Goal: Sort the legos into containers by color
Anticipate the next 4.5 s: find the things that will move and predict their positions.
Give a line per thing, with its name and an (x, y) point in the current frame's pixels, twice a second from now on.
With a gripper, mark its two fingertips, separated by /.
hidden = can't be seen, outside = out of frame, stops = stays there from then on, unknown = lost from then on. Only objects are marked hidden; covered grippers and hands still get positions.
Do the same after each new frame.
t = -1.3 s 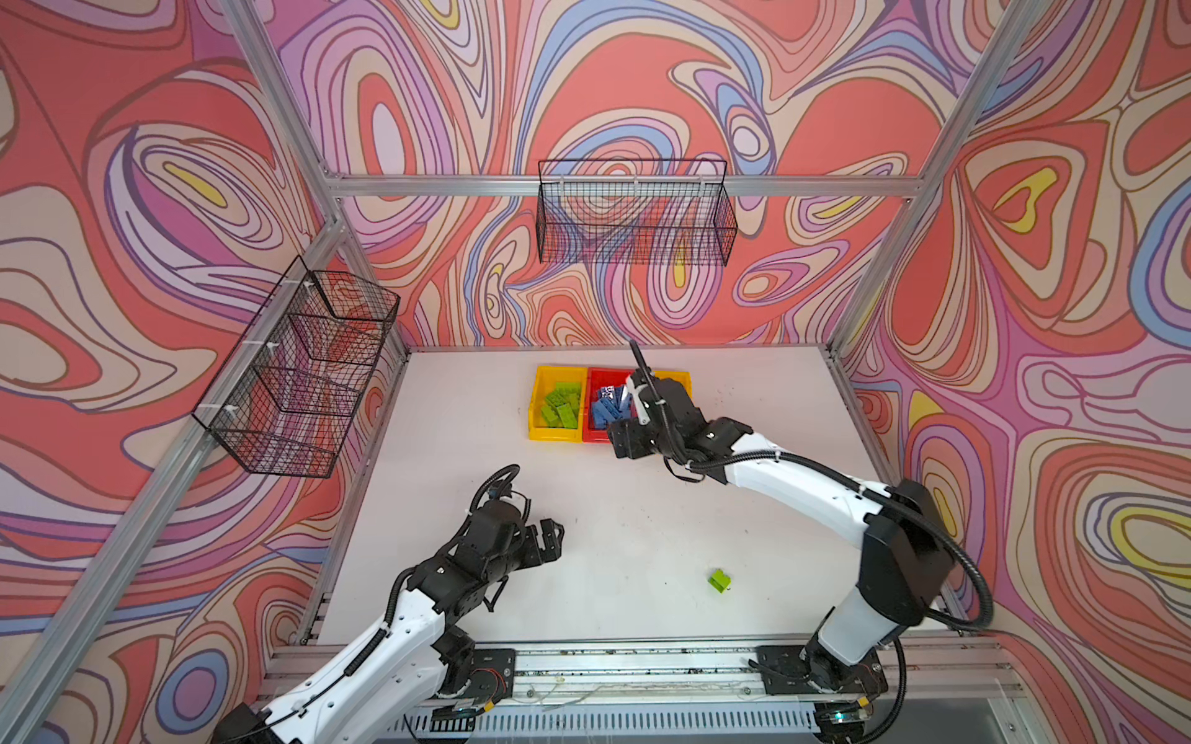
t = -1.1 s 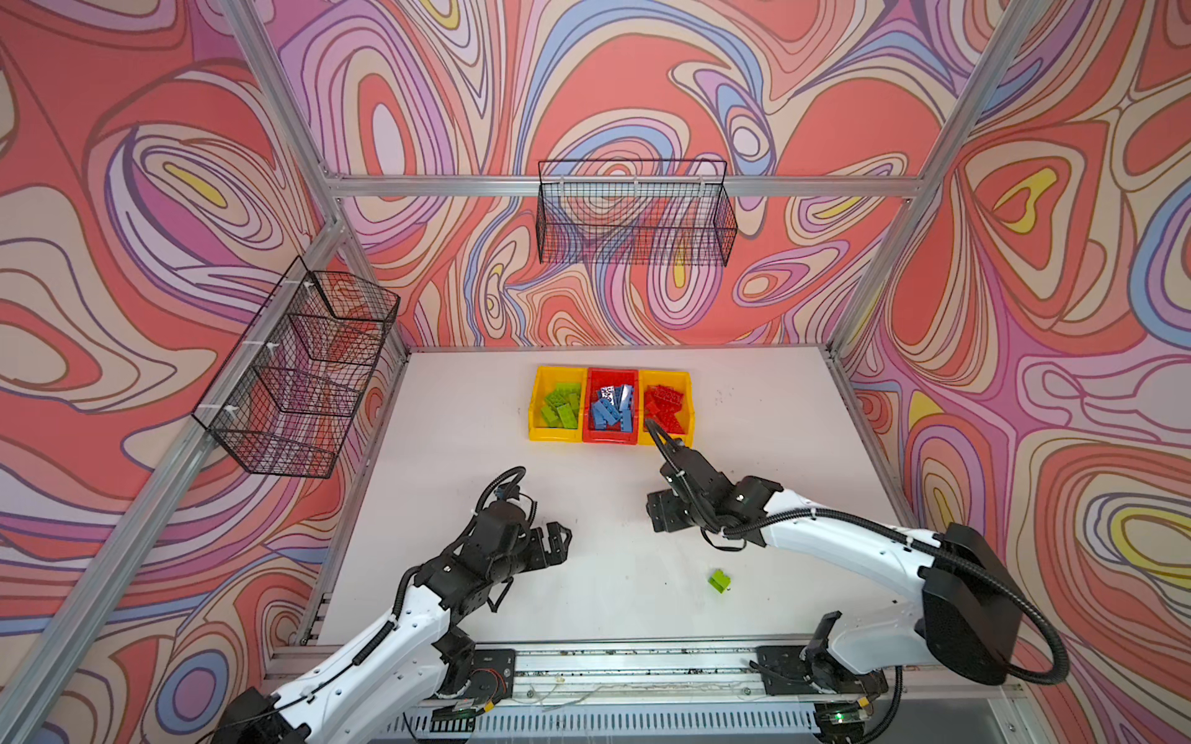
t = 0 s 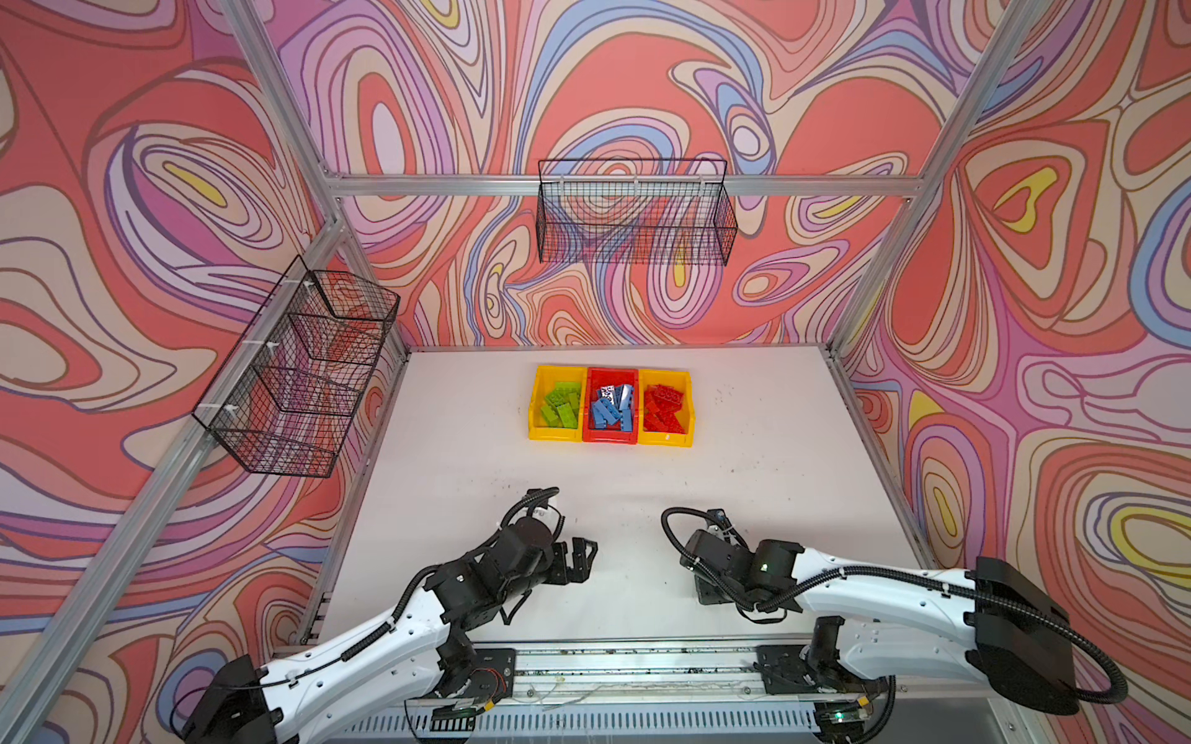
left gripper: (575, 541)/(579, 577) (566, 541)/(571, 577) (549, 539)/(556, 574) (533, 528)/(547, 560) (516, 515)/(539, 543) (492, 501)/(531, 511) (454, 486)/(501, 486) (443, 478)/(485, 478) stops
right gripper: (707, 588)/(718, 577) (684, 578)/(693, 566) (625, 519)/(632, 507) (566, 414)/(573, 401) (578, 417)/(584, 395) (656, 455)/(665, 428) (731, 482)/(750, 459) (757, 478)/(788, 468) (763, 474)/(798, 471) (763, 472)/(798, 471)

